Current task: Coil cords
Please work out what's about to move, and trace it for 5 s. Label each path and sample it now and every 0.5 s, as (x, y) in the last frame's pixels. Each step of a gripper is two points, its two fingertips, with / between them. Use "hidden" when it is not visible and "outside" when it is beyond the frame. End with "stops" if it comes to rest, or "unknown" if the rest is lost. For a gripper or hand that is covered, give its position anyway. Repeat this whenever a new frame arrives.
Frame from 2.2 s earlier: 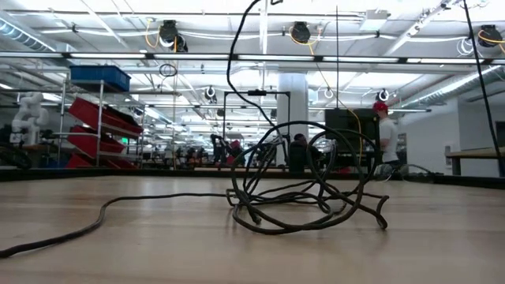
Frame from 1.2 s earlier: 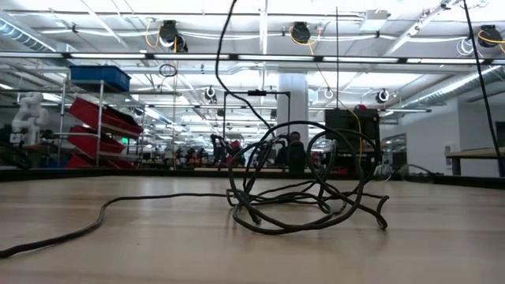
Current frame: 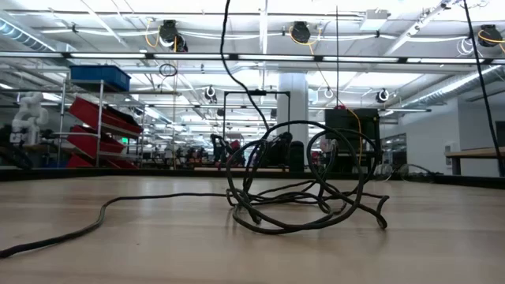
black cord: (270, 178) (262, 177) (257, 177) (257, 177) (261, 179) (269, 179) (275, 177) (278, 177) (282, 171) (289, 160) (294, 157)
black robot gripper: outside outside outside (179, 2)/(185, 7) (194, 7)/(200, 15) outside outside outside outside outside outside

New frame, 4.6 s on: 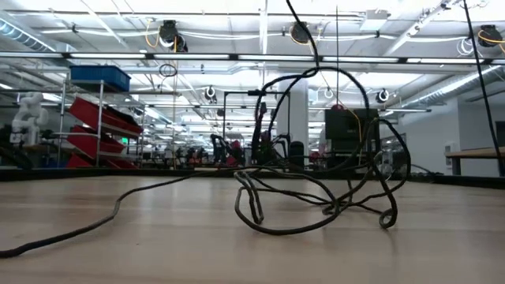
black cord: (291, 158) (294, 156) (287, 159) (279, 161) (276, 163) (277, 164) (279, 159) (274, 156) (267, 160) stops

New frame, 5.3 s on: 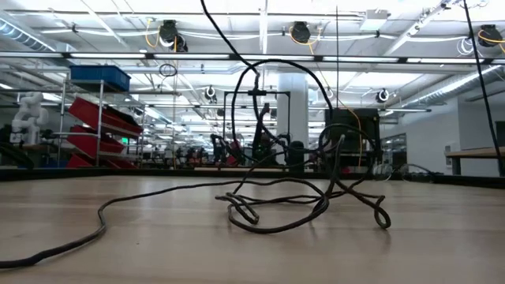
black cord: (267, 158) (268, 159) (268, 159) (272, 163) (281, 155) (292, 148) (297, 146) (291, 144) (284, 142) (262, 149) (248, 148)

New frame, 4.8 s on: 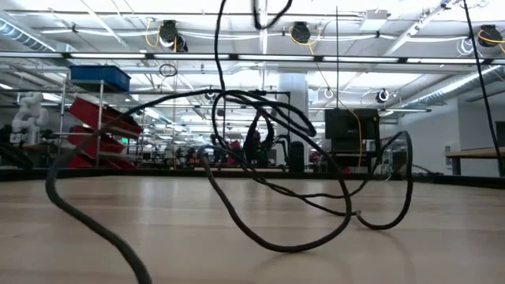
black cord: (254, 148) (238, 150) (234, 150) (233, 150) (217, 154) (202, 158) (211, 164) (209, 165) (217, 162) (214, 155) (213, 156)

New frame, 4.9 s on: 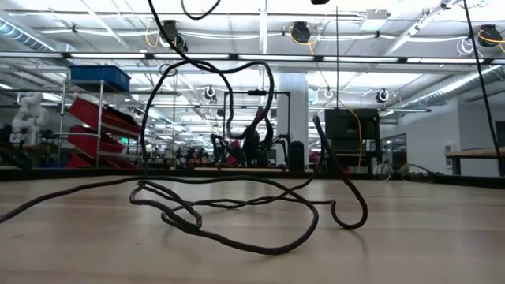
black cord: (213, 155) (214, 157) (214, 159) (217, 162) (223, 163) (227, 162) (234, 163) (247, 160) (247, 163) (214, 169) (171, 165)
black robot gripper: outside outside outside outside (249, 16)/(255, 29) (258, 36)/(265, 48) (284, 49)/(290, 61) (328, 33)/(334, 44) (362, 15)/(369, 26) (349, 12)/(355, 22) outside

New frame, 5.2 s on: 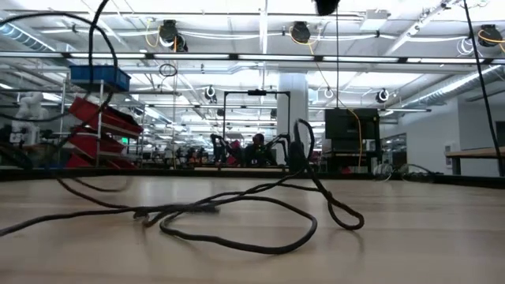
black cord: (151, 160) (166, 172) (154, 167) (155, 167) (157, 169) (178, 166) (204, 161) (235, 153) (289, 133) (300, 126) (267, 140)

